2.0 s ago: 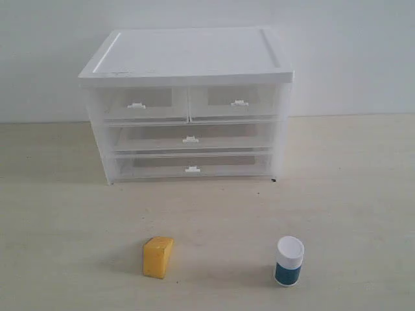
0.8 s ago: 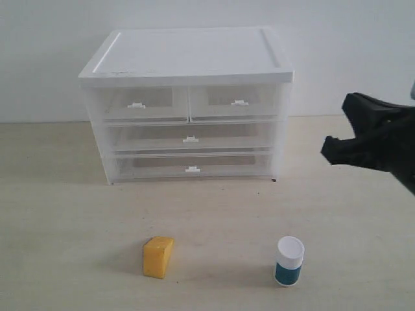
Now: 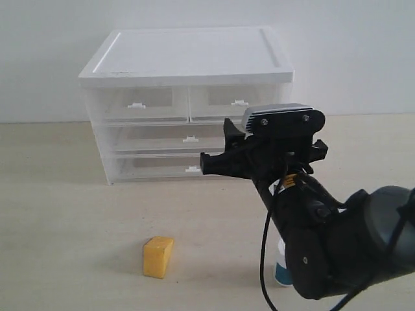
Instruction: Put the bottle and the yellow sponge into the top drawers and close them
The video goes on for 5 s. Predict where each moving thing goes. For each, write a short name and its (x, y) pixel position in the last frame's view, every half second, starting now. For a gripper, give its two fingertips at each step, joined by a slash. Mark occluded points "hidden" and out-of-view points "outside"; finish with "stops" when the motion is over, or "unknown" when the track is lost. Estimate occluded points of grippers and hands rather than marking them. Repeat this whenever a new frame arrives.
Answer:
small clear plastic drawer: (233, 100) (233, 100) (233, 100) (233, 100) (233, 100) (234, 102) (242, 116) (246, 125) stops
robot's right gripper: (226, 124)/(260, 120) (219, 127)/(257, 125) (226, 104)/(264, 104) (227, 102)/(264, 101) (235, 101)/(252, 100) (236, 106)/(254, 104) (236, 128)/(254, 126) (239, 145)/(259, 143) (228, 155)/(279, 150) (223, 192)/(268, 180) (216, 215)/(216, 214)

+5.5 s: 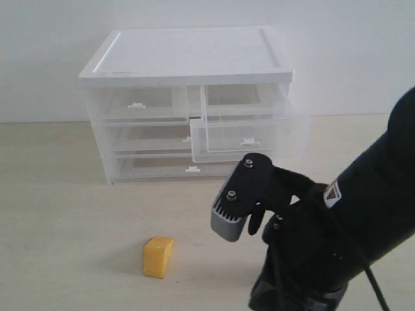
white bottle with teal label: hidden hidden (289, 261) (289, 261) (289, 261) (291, 262) (261, 207) (238, 104) (232, 84) (232, 98) (230, 108)
robot's right gripper: (248, 303)/(248, 303) (348, 228)/(348, 228) (297, 272)/(319, 230) (276, 273)/(299, 236) (272, 275)/(294, 240) (281, 266)/(292, 247) (265, 235)/(268, 207) (231, 105)/(239, 78) (229, 74)/(237, 63) (231, 97)/(241, 89) (233, 96)/(249, 87)

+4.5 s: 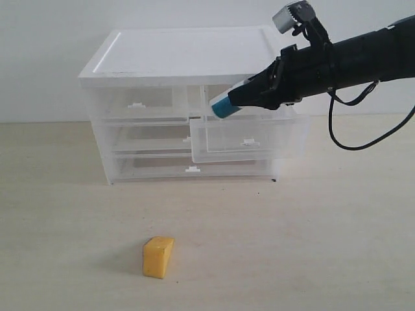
white bottle with teal label: (233, 98) (230, 109) (227, 115) (226, 117) (227, 119) (231, 126) (231, 126) (231, 126) (231, 126) (227, 112) (223, 99)
small clear plastic drawer: (246, 126) (246, 126) (246, 126) (246, 126) (246, 126) (246, 126) (246, 126) (246, 126) (246, 126) (240, 114) (234, 103)
robot's right gripper: (232, 97)/(241, 89) (233, 96)/(250, 87) (236, 92)/(254, 85) (232, 62)/(235, 60) (220, 91)/(221, 90) (228, 103)/(229, 103) (237, 74)/(237, 74) (253, 145)/(254, 144) (248, 146)/(248, 145) (240, 120)/(241, 120) (230, 98)/(231, 98)

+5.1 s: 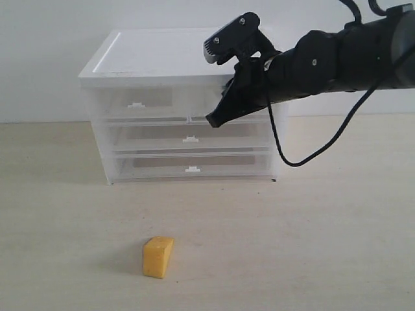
robot's right gripper: (229, 94)/(229, 94) (241, 116)/(241, 115) (339, 136)/(340, 136) outside outside outside outside outside outside outside outside

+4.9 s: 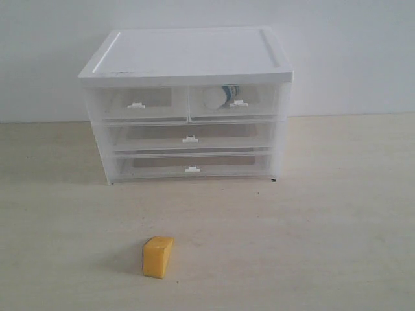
robot's left gripper: outside outside outside (21, 107)/(24, 107) (83, 117)/(86, 117) (124, 119)/(130, 119) (126, 108)/(171, 113) (121, 112)/(165, 115) (110, 100)/(155, 103) (121, 99)/(144, 100) (125, 104)/(144, 106)

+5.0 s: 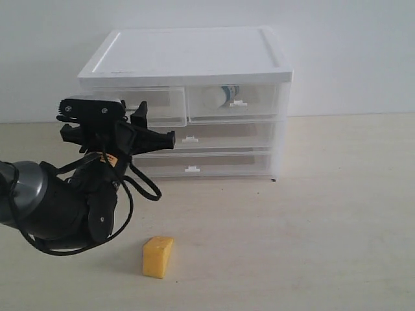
yellow sponge wedge: (158, 257) (158, 257) (158, 257) (158, 257) (158, 257) (158, 257) (159, 257) (162, 256) (164, 255) (166, 254) (164, 251)
small clear plastic drawer: (138, 106) (132, 119) (128, 126) stops
robot's left gripper: (125, 104)/(144, 106) (118, 131)/(139, 132) (116, 142)/(137, 143) (103, 162)/(145, 166) (115, 206)/(155, 223) (149, 227)/(190, 252) (155, 233)/(191, 264) (163, 227)/(201, 254) (146, 252)/(183, 275) (155, 238)/(190, 260) (141, 225)/(173, 252)

